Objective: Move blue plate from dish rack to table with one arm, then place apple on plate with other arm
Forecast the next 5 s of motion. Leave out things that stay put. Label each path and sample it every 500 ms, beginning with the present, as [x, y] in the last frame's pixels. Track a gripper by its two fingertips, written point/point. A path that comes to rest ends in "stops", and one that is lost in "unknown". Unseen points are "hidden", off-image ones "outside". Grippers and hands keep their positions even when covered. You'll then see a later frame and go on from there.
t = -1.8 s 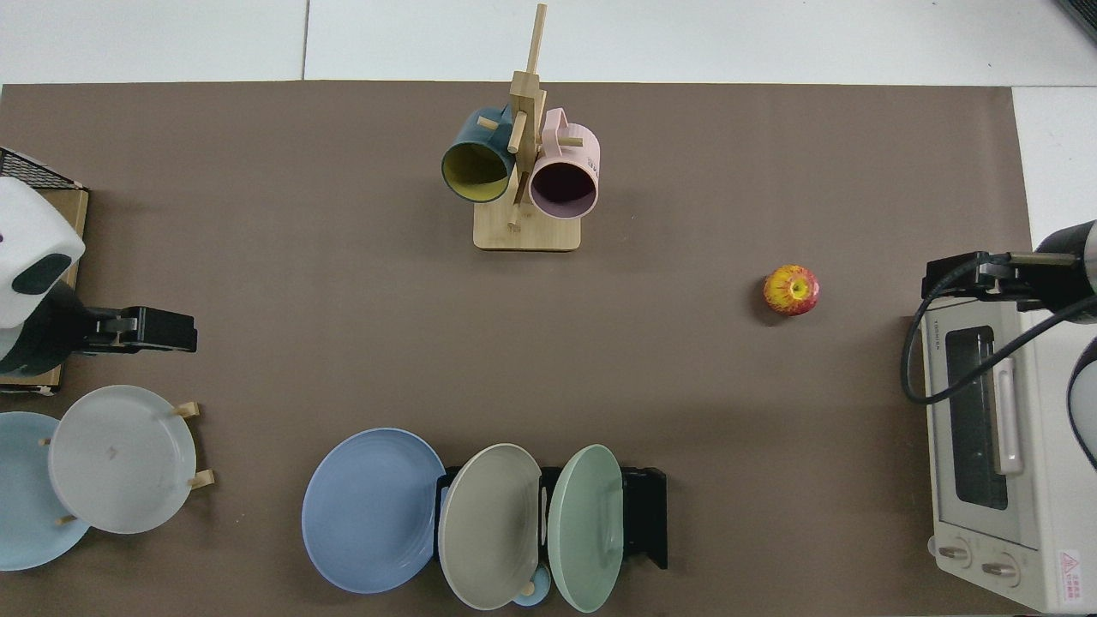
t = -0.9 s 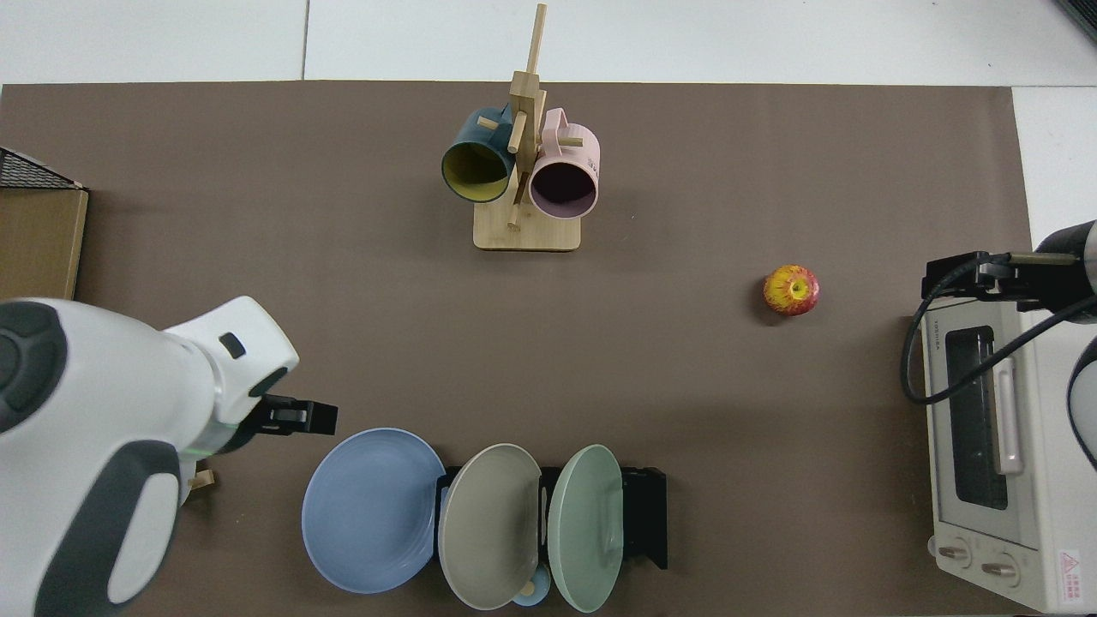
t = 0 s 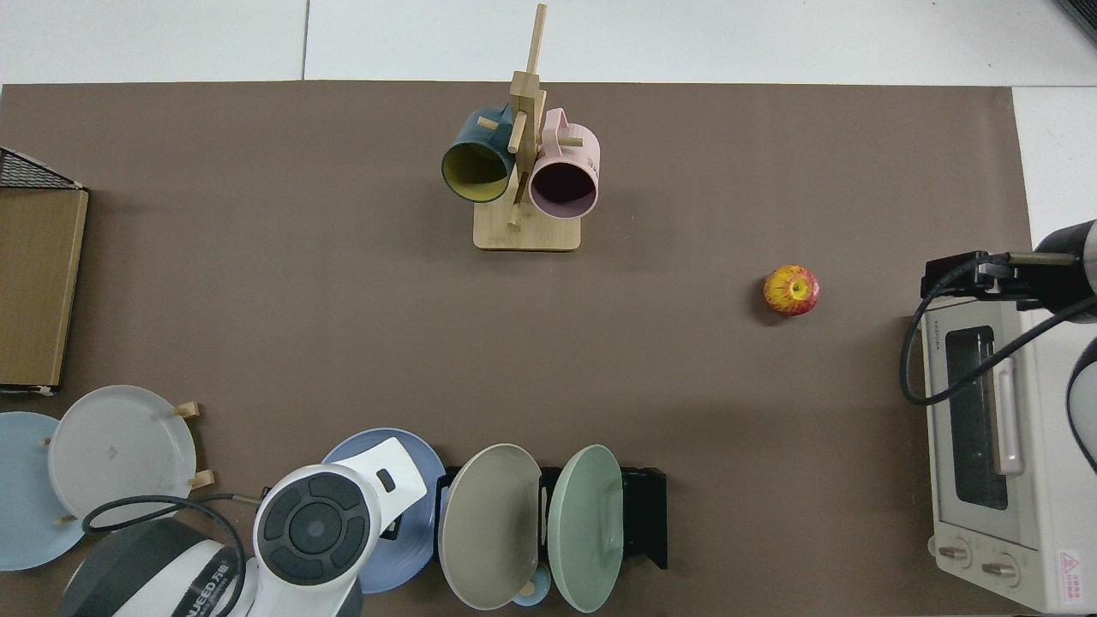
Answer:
blue plate: [374, 511] [374, 511] [374, 516] [373, 522] [363, 512] [360, 434] [358, 344] [486, 333] [523, 350] [515, 358] [512, 361]
red-yellow apple: [790, 290] [790, 290] [790, 290] [790, 290] [790, 290] hidden hidden hidden [819, 269] [811, 272] [785, 278]
robot's left gripper: [371, 520]/[297, 506] [355, 517]/[304, 508] [343, 514]/[305, 508] [322, 507]/[317, 506] [306, 499]/[301, 498] [232, 408]/[226, 408] [280, 347]/[275, 348] [426, 332]/[422, 333] [463, 347]/[458, 347] [473, 347]/[443, 349] [422, 329]/[354, 334]
robot's right gripper: [1019, 300]/[929, 289] [969, 274]/[886, 266] [860, 240]/[791, 236] [831, 263]/[768, 259] [821, 286]/[761, 285] [817, 294]/[759, 295] [803, 295]/[758, 296] [814, 277]/[766, 279] [838, 276]/[785, 277] [830, 277]/[778, 279] [813, 280]/[761, 283]

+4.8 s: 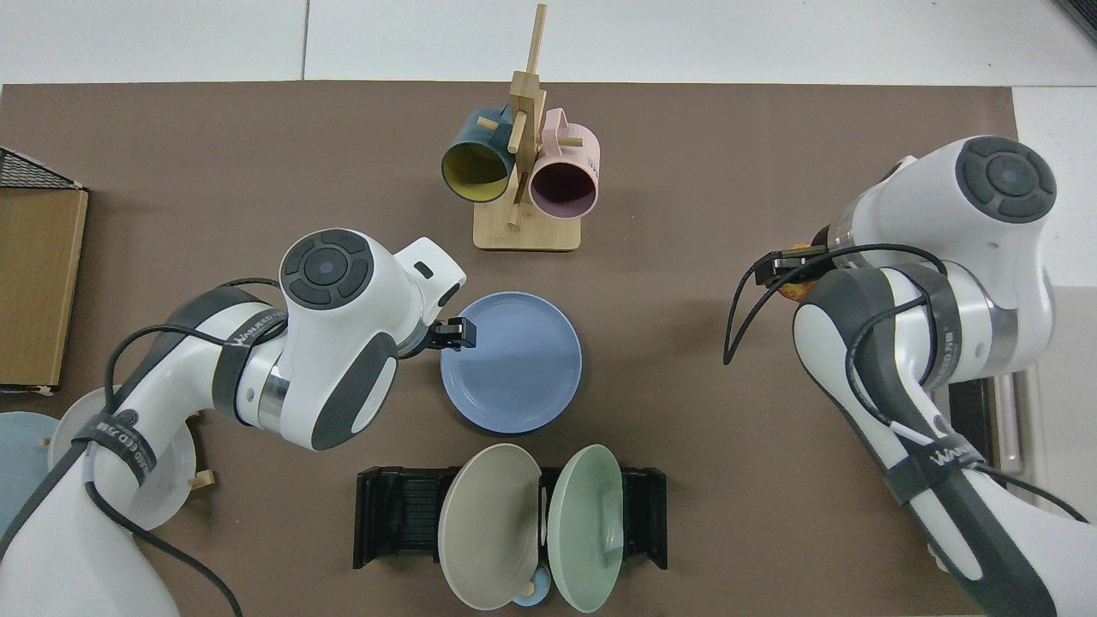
red-yellow apple: [804, 274] [750, 287] [639, 339] hidden hidden [513, 386] stops
robot's left gripper: [459, 345]/[395, 346] [324, 315]/[246, 329] [190, 321]/[103, 335] [152, 332]/[61, 346] [157, 331]/[65, 343] [165, 334]/[74, 345] [174, 334]/[83, 344] stops
robot's right gripper: [823, 278]/[771, 281] [776, 292]/[724, 292] [661, 344]/[608, 338] [566, 378]/[519, 366] [540, 393]/[495, 380] [545, 389]/[486, 370] [606, 332]/[543, 314] [759, 254]/[694, 252] [895, 248]/[821, 256] [951, 280]/[871, 287] [971, 275]/[886, 278]

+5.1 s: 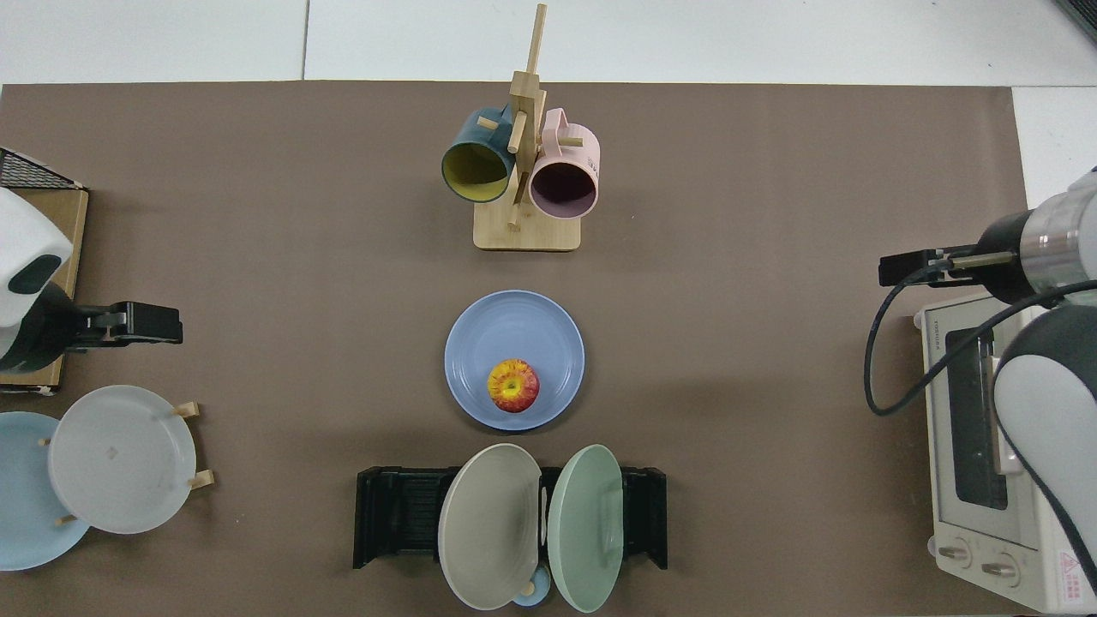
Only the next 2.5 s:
robot's right gripper: [972, 271]/[887, 275] [980, 270]/[894, 274] [995, 275]/[908, 276] [980, 277]/[893, 277] stops

